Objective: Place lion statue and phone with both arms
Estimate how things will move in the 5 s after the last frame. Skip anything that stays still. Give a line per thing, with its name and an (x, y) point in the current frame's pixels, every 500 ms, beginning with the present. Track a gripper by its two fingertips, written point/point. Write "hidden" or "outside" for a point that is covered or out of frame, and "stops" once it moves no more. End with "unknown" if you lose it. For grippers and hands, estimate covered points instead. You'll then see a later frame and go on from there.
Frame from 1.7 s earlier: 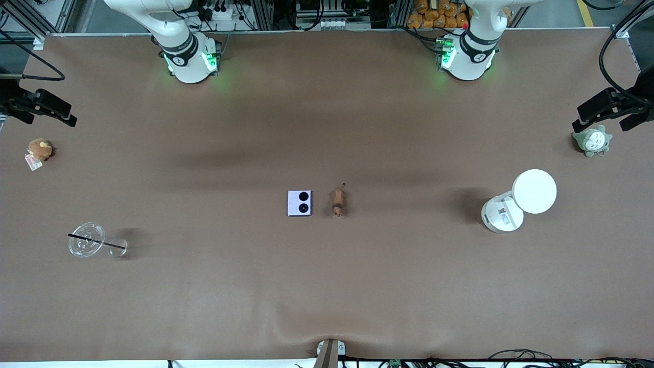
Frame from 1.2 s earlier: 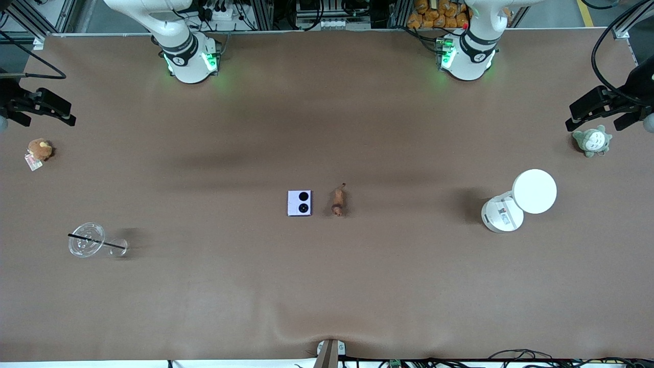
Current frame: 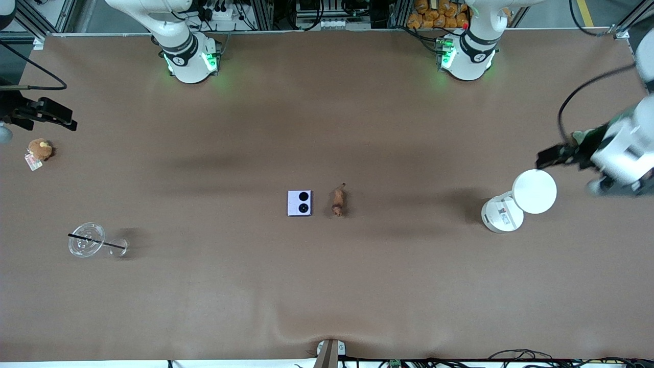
robot's left gripper: (540, 166)/(580, 165) (507, 186)/(544, 189) (449, 202)/(484, 207) (382, 203)/(414, 205) (338, 199)/(367, 199) (324, 197)/(350, 198) (332, 200)/(351, 201) (334, 200)/(344, 201) (357, 207)/(368, 207) (408, 210)/(418, 210) (445, 214)/(455, 215)
robot's right gripper: (35, 127)/(75, 127) (44, 130)/(83, 129) (63, 143)/(100, 142) (91, 156)/(127, 152) (127, 178)/(159, 171) (152, 224)/(183, 215) (181, 217)/(207, 218) (217, 210)/(244, 208) (238, 203)/(265, 200) (246, 200)/(272, 197) (273, 203)/(300, 198)

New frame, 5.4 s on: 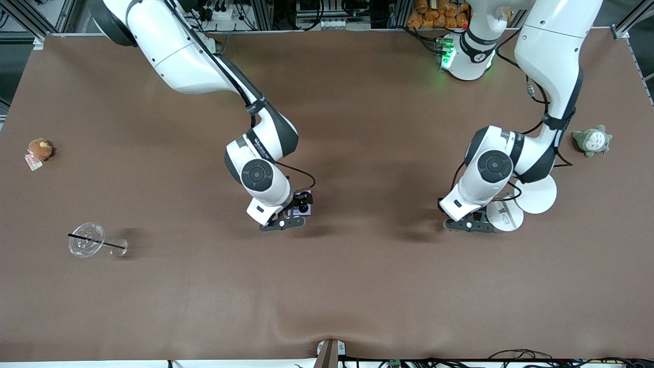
lavender folded phone: (299, 202) (299, 202) (299, 202) (299, 202) (299, 202) (269, 217) (237, 232) (205, 248) (184, 254) (166, 251) (159, 248)
robot's left gripper: (450, 214)/(460, 215) (455, 214)/(465, 215) (452, 215)/(472, 217) (454, 215)/(484, 217) (454, 217)/(487, 219) (473, 206)/(508, 206) (510, 189)/(550, 188) (513, 167)/(555, 169) (528, 135)/(573, 136) (536, 135)/(581, 139) (544, 136)/(589, 140)
robot's right gripper: (279, 208)/(305, 203) (281, 206)/(307, 204) (287, 207)/(312, 204) (287, 206)/(313, 204) (288, 205)/(314, 204) (285, 210)/(308, 209) (228, 238)/(252, 241) (192, 252)/(217, 253) (172, 259)/(196, 258) (155, 255)/(179, 253) (147, 252)/(170, 250)

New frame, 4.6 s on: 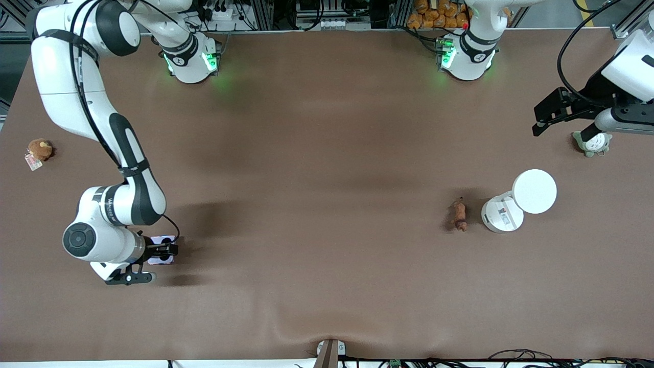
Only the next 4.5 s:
robot's left gripper: (536, 135)/(581, 139) (548, 138)/(593, 141) (548, 138)/(592, 141) (560, 140)/(605, 141) (577, 136)/(621, 135) (583, 131)/(628, 129) (579, 128)/(623, 127) (577, 129)/(622, 127) (576, 130)/(620, 129) (574, 132)/(618, 131)
robot's right gripper: (151, 254)/(175, 252) (148, 252)/(171, 250) (147, 251)/(169, 250) (144, 251)/(171, 250) (138, 257)/(166, 255) (101, 259)/(135, 257) (41, 197)/(84, 196) (24, 138)/(68, 137) (23, 117)/(64, 116) (23, 115)/(62, 115)

